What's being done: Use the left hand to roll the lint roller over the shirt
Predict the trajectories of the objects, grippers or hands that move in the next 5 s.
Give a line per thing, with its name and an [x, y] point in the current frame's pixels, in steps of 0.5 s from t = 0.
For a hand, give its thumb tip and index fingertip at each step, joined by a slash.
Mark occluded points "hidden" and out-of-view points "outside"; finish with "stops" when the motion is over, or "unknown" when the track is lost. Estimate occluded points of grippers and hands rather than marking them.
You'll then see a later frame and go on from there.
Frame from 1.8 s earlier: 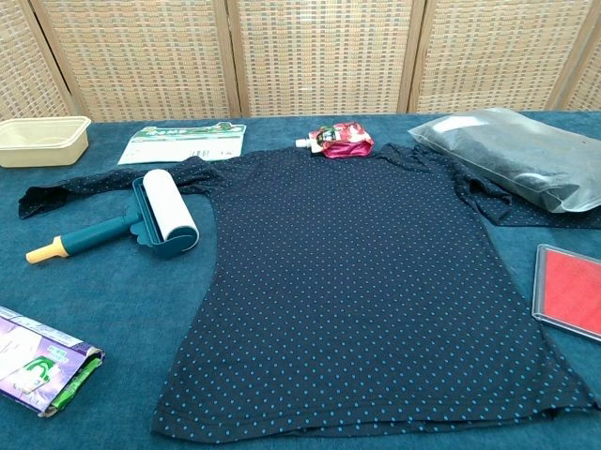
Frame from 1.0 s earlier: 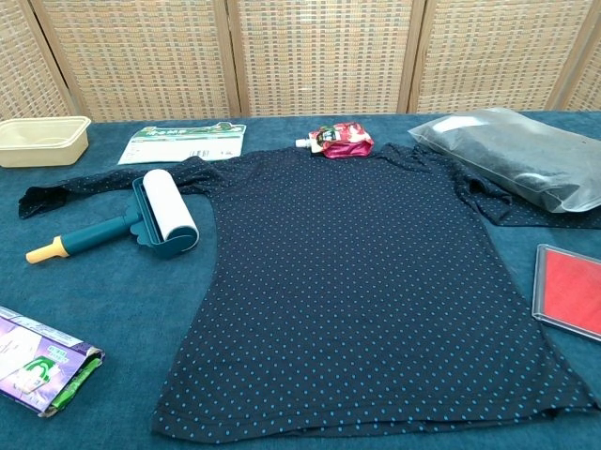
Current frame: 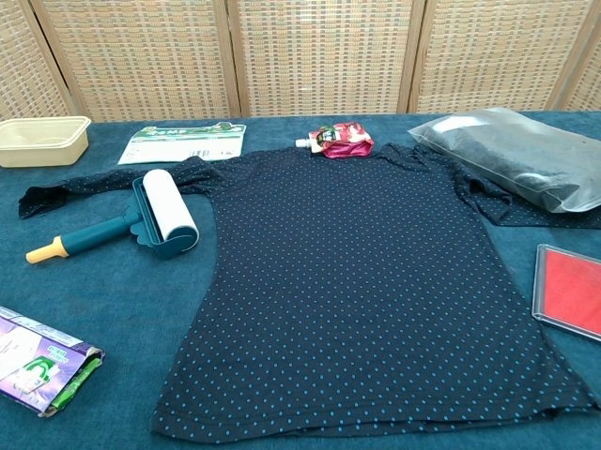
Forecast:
teal lint roller: [136, 222] [136, 222] [136, 222] [136, 222] [136, 222] [136, 224] [130, 208] [140, 191] [181, 193] [213, 201] [260, 206]
left robot hand: outside [0, 233]/[6, 185] [54, 247]/[56, 207] [92, 240]/[90, 214] [99, 245]/[97, 220] [104, 249]/[100, 224] [97, 230]/[95, 205] [104, 204]/[107, 181] [146, 200]/[151, 178] [177, 206]/[183, 184] [224, 209]/[231, 187]

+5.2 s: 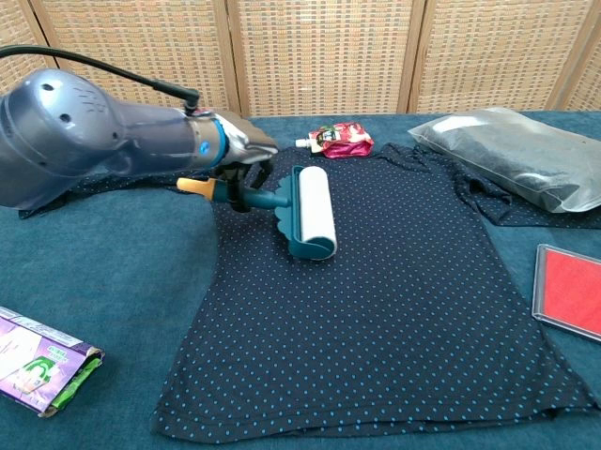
teal lint roller: [283, 207] [333, 212] [273, 213] [205, 206] [262, 214] [333, 225] [279, 220] [183, 207] [148, 218] [124, 241] [123, 241]
left robot hand: [247, 209]/[254, 188] [289, 219]/[297, 196] [236, 215]/[243, 192] [170, 208]/[177, 186] [224, 219]/[232, 197] [285, 233]/[296, 211] [241, 223]/[249, 200] [146, 213]/[153, 189] [109, 221]/[127, 186] [81, 236]/[137, 162] outside

